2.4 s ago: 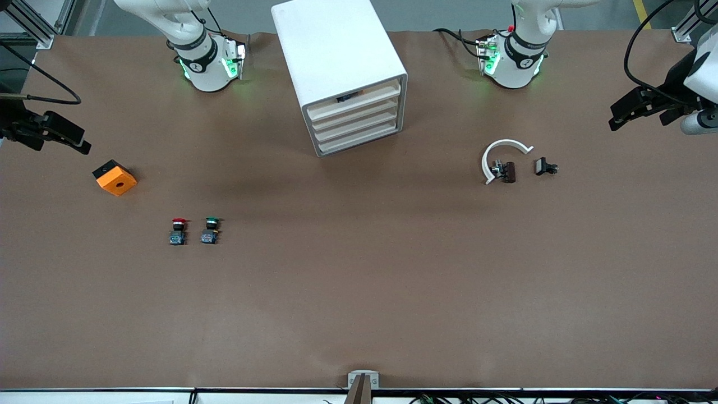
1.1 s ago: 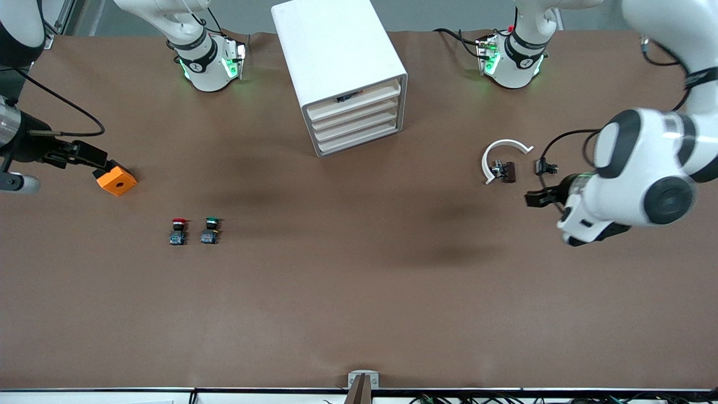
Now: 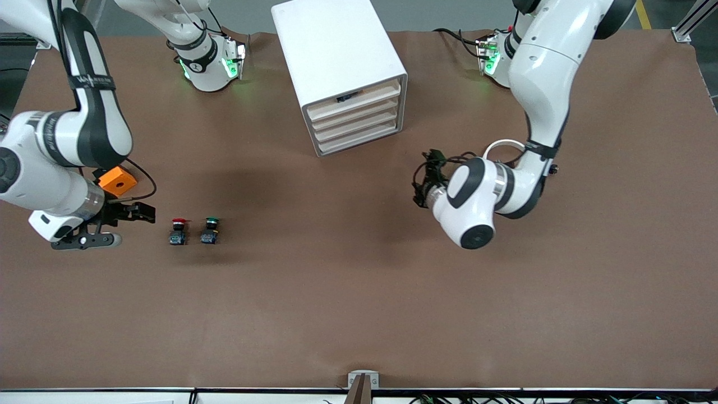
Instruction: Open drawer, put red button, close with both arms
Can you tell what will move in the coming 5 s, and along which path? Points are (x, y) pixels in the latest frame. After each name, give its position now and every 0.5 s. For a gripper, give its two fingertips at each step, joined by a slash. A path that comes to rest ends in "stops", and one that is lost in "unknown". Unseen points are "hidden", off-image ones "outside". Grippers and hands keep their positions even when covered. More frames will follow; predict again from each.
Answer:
red push button: (178, 231) (178, 231) (178, 231) (178, 231) (178, 231) (177, 225) (183, 207) (218, 175) (283, 157) (347, 140) (367, 137)
white cabinet drawer: (346, 76) (346, 76) (346, 76) (346, 76) (346, 76) (353, 98) (360, 119) (363, 131) stops
robot's left gripper: (415, 182)/(424, 154) (388, 155)/(390, 135) (374, 135)/(374, 120) (367, 124)/(366, 111) (360, 112)/(360, 106) (365, 119)/(364, 116) (380, 150)/(380, 147) (390, 168)/(391, 155) (416, 200)/(418, 172) (472, 213)/(481, 178) (486, 201)/(510, 171)
robot's right gripper: (119, 224)/(154, 220) (143, 236)/(174, 232) (153, 239)/(183, 235) (160, 239)/(189, 236) (169, 241)/(186, 239) (171, 242)/(183, 241) (169, 218)/(183, 219) (209, 169)/(224, 175) (280, 140)/(292, 151) (348, 126)/(356, 138) (358, 136)/(365, 148)

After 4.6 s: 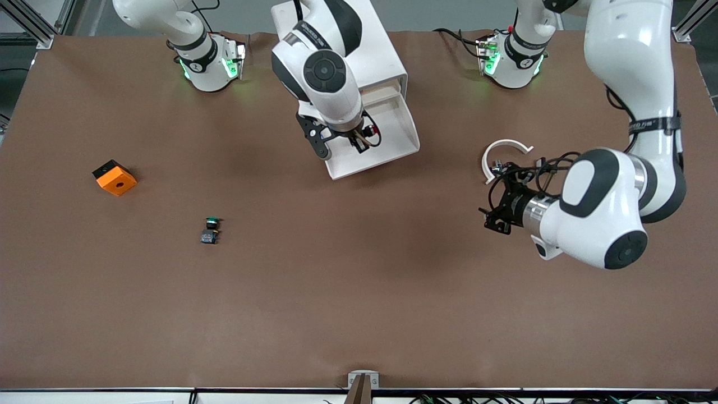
white cabinet drawer: (363, 131) (363, 131) (363, 131) (362, 128) (359, 119) (356, 110) (353, 100) (350, 89) (346, 79) stops
robot's left gripper: (482, 208)/(495, 173) (487, 204)/(514, 177) (480, 213)/(515, 197) (438, 220)/(470, 209) (383, 188)/(412, 178) (359, 159)/(387, 150) (344, 138)/(372, 128) (339, 127)/(366, 118) (339, 129)/(366, 120) (364, 176)/(392, 164) (441, 223)/(469, 205)
robot's right gripper: (353, 129)/(361, 141) (360, 137)/(367, 148) (359, 136)/(367, 151) (326, 114)/(343, 144) (216, 109)/(250, 131) (100, 132)/(139, 137) (68, 142)/(109, 143) (54, 139)/(98, 140) stops

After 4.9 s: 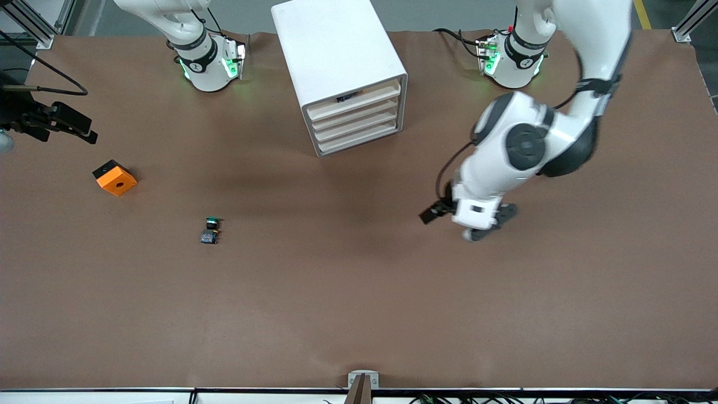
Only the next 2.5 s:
robot's left gripper: (426, 219)/(454, 201) (542, 218)/(575, 202) (595, 180)/(637, 170) (610, 136)/(657, 130) (604, 131)/(652, 129) (606, 131)/(654, 129)

